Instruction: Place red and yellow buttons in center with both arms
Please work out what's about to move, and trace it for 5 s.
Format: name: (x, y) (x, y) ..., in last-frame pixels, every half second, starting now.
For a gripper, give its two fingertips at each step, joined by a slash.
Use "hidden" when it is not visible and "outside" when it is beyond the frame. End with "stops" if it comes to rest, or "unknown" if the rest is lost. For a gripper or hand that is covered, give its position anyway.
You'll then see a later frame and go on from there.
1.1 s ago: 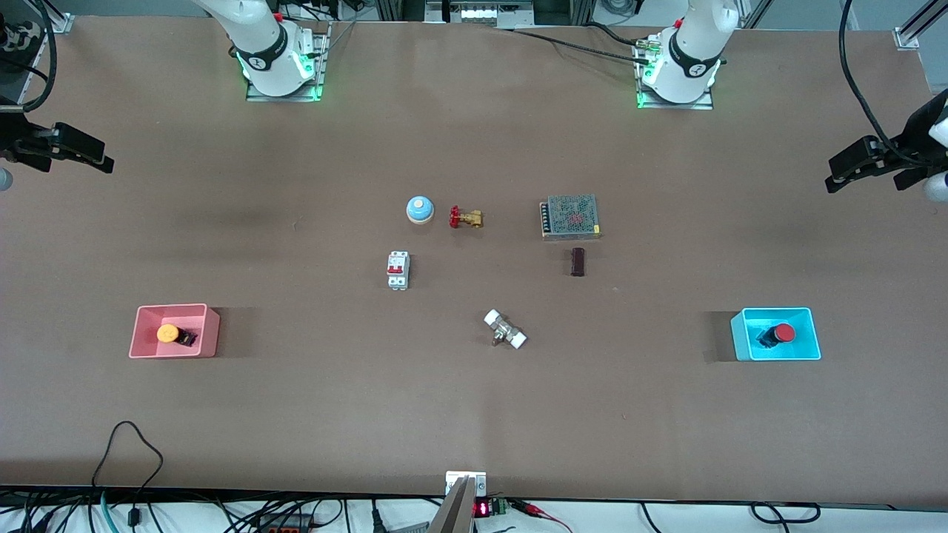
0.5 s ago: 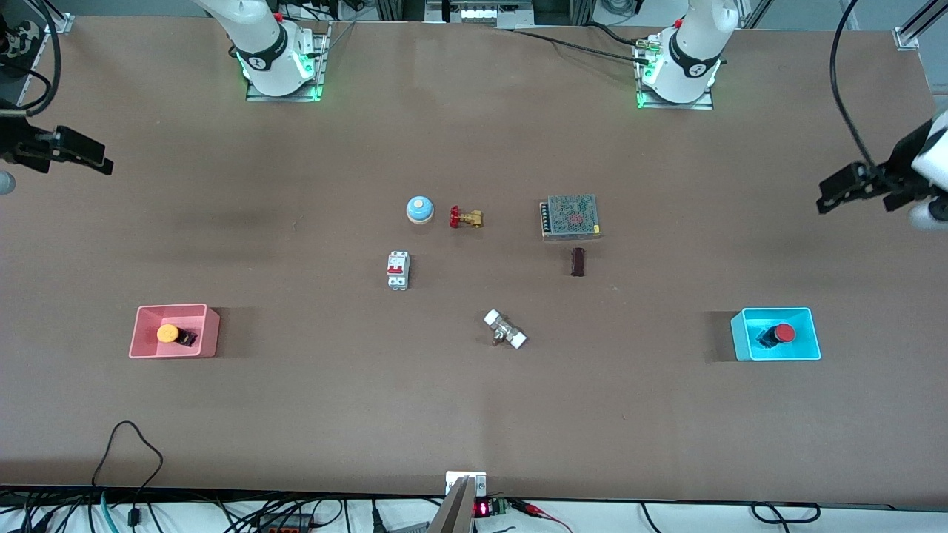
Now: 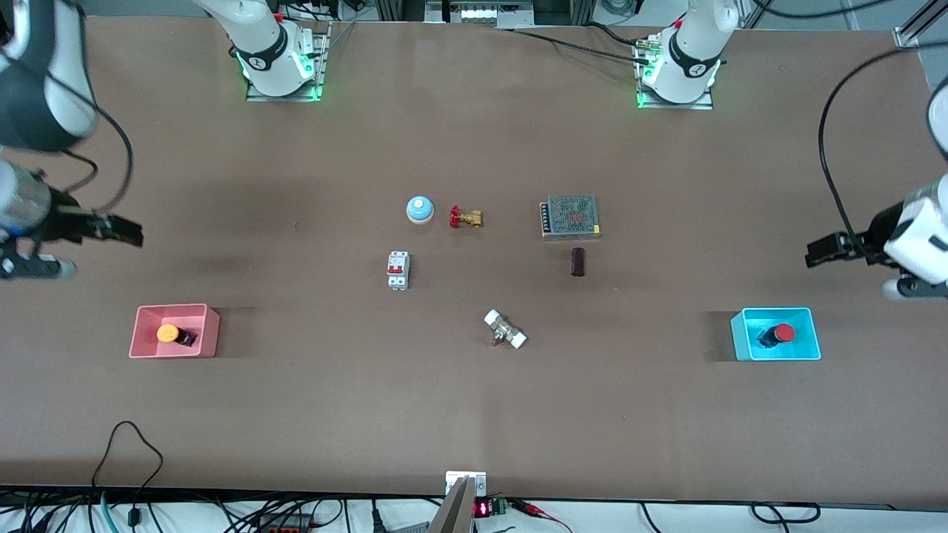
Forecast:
yellow push button: (175, 335) (175, 335) (175, 335) (175, 335) (175, 335) (175, 335) (174, 335) (170, 333) (162, 325) (190, 315) (283, 305)
red push button: (778, 335) (778, 335) (778, 335) (778, 335) (778, 335) (779, 335) (783, 333) (723, 312) (644, 303) (614, 303) (617, 303)
robot's left gripper: (810, 263)/(865, 261) (794, 305)/(842, 303) (767, 321)/(810, 319) (760, 326)/(800, 324) (767, 330)/(796, 329) (773, 334)/(792, 333) (784, 328)/(804, 328) (713, 305)/(733, 303) (640, 302)/(659, 298) (611, 303)/(628, 298) (608, 311)/(644, 301)
robot's right gripper: (84, 240)/(138, 243) (101, 292)/(151, 293) (132, 310)/(177, 310) (140, 322)/(184, 319) (150, 328)/(192, 325) (152, 336)/(195, 332) (157, 337)/(191, 334) (167, 337)/(184, 335) (153, 325)/(171, 323) (189, 321)/(207, 317) (279, 310)/(297, 305)

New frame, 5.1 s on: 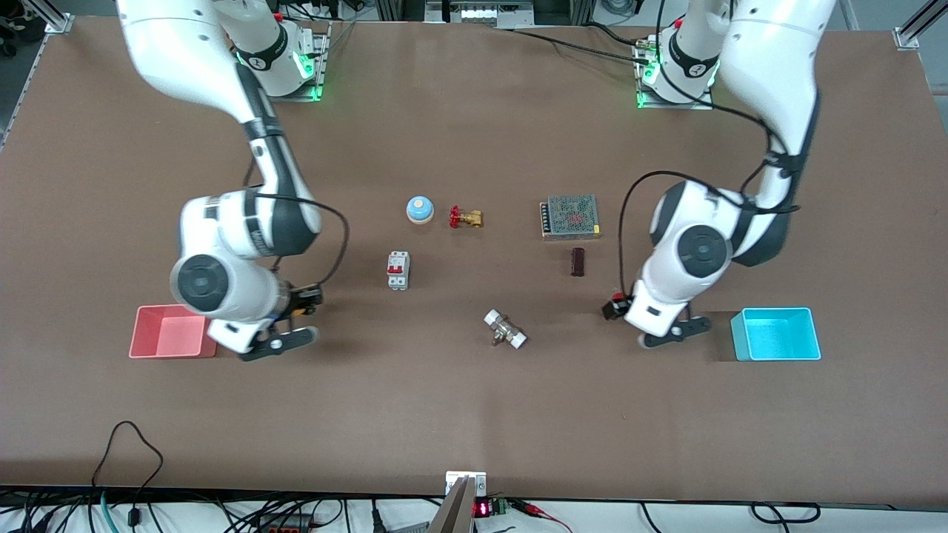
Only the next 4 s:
yellow push button: (301, 303) (339, 299) stops
robot's left gripper: (615, 315)/(654, 303) (690, 297)/(736, 286) (768, 266)/(820, 261) (808, 224)/(866, 225) (817, 202)/(877, 203) (825, 173)/(887, 174) (845, 158)/(912, 158) (831, 173)/(895, 174) (828, 194)/(892, 196)
robot's right gripper: (292, 309)/(310, 304) (327, 305)/(343, 302) (333, 303)/(350, 300) (316, 308)/(355, 303) (265, 289)/(310, 287) (158, 263)/(210, 266) (57, 242)/(112, 242) (51, 208)/(108, 208) (46, 196)/(104, 197)

